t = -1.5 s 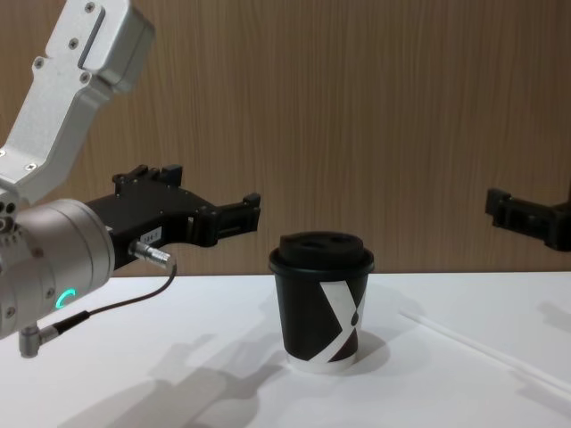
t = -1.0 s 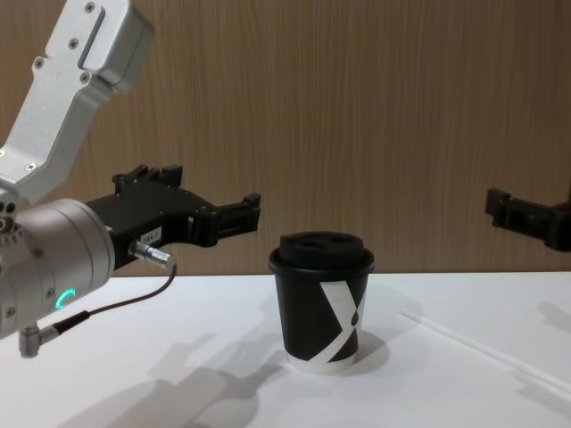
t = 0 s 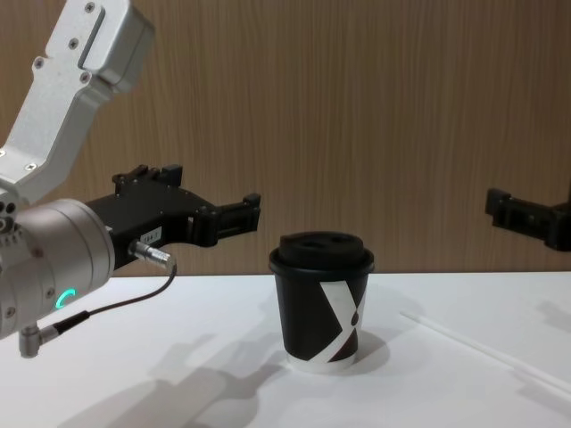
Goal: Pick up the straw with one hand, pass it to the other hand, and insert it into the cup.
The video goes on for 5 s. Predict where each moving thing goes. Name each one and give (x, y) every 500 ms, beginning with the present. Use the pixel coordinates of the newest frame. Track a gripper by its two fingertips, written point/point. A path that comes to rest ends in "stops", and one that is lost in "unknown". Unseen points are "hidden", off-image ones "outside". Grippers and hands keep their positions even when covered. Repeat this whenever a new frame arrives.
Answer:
right gripper: (492, 202)/(569, 183) (491, 214)/(569, 193) (490, 226)/(567, 204) (518, 276)/(569, 257) (528, 317)/(569, 297) (522, 340)/(569, 317) (517, 350)/(569, 329) (512, 358)/(567, 338) (514, 363)/(565, 343) (522, 365)/(561, 349) (534, 366)/(556, 356)

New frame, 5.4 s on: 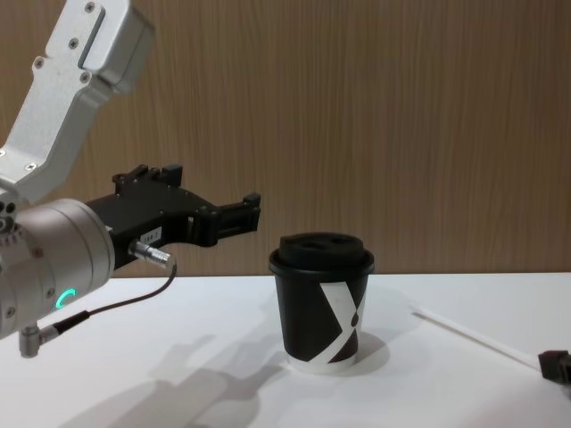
white straw: (502, 349) (513, 298) (522, 216) (525, 116) (517, 33) (485, 0) (445, 0) (418, 3) (397, 8) (376, 12) (366, 15)
left gripper: (255, 210)/(176, 177) (255, 210)/(176, 177) (256, 210)/(176, 176) (261, 199)/(181, 166) (282, 157)/(199, 126) (302, 109)/(216, 89) (319, 35)/(230, 35) (323, 0)/(239, 7) (319, 0)/(247, 4) (316, 0)/(256, 1) (319, 0)/(268, 0)
right gripper: (544, 366)/(552, 361) (554, 318)/(561, 313) (561, 240)/(568, 236) (558, 145)/(565, 141) (539, 56)/(546, 54) (504, 8)/(510, 8) (463, 9)/(469, 10) (436, 21)/(442, 24) (415, 32)/(421, 35) (395, 44)/(401, 47) (385, 49)/(391, 52)

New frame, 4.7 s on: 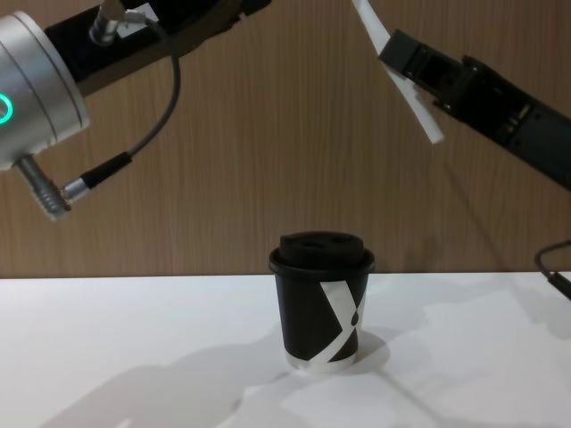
white straw: (368, 14) (365, 15) (362, 16) (359, 17) (357, 16) (341, 18) (320, 23) (292, 38) (264, 53) (269, 63) (282, 72)
left gripper: (314, 0)/(259, 0) (322, 0)/(274, 0) (331, 0)/(289, 0) (335, 0)/(303, 0) (326, 0)/(312, 0) (312, 0)/(303, 0) (297, 1)/(289, 1) (280, 4)/(272, 5) (263, 8)/(255, 10) (273, 23)/(265, 23) (290, 40)/(282, 38)
right gripper: (386, 48)/(393, 52) (383, 49)/(390, 52) (381, 49)/(387, 53) (378, 50)/(385, 53) (378, 50)/(385, 53) (368, 42)/(391, 58) (357, 33)/(399, 62) (352, 30)/(402, 65) (346, 27)/(405, 68) stops

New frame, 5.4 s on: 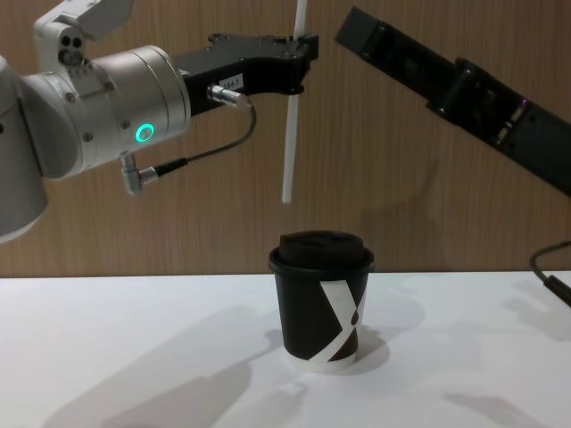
white straw: (294, 82) (315, 91) (328, 108) (337, 118) (342, 114) (341, 106) (339, 106) (339, 112) (340, 117) (341, 121) (341, 124)
left gripper: (302, 49)/(294, 47) (320, 53)/(312, 51) (334, 69)/(326, 67) (342, 78)/(334, 76) (346, 74)/(338, 72) (346, 67)/(338, 65) (344, 68)/(336, 67) (344, 74)/(336, 73) (344, 80)/(336, 79) (344, 85)/(336, 84) (344, 86)/(336, 86)

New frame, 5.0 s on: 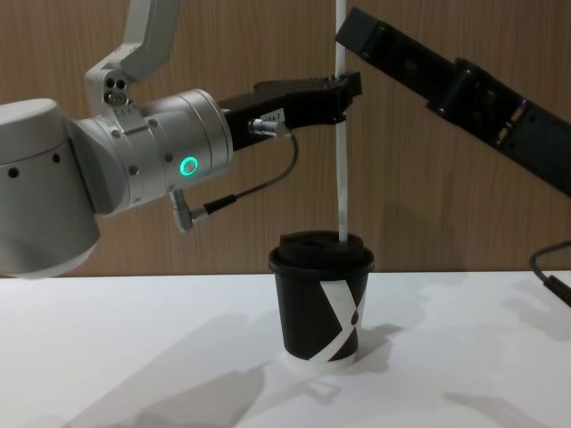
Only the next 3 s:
white straw: (341, 124) (341, 134) (338, 153) (337, 197) (342, 222) stops
left gripper: (344, 86)/(336, 86) (346, 97)/(338, 95) (354, 109)/(330, 107) (363, 115)/(316, 112) (357, 107)/(293, 104) (329, 109)/(257, 104) (309, 120)/(235, 112)

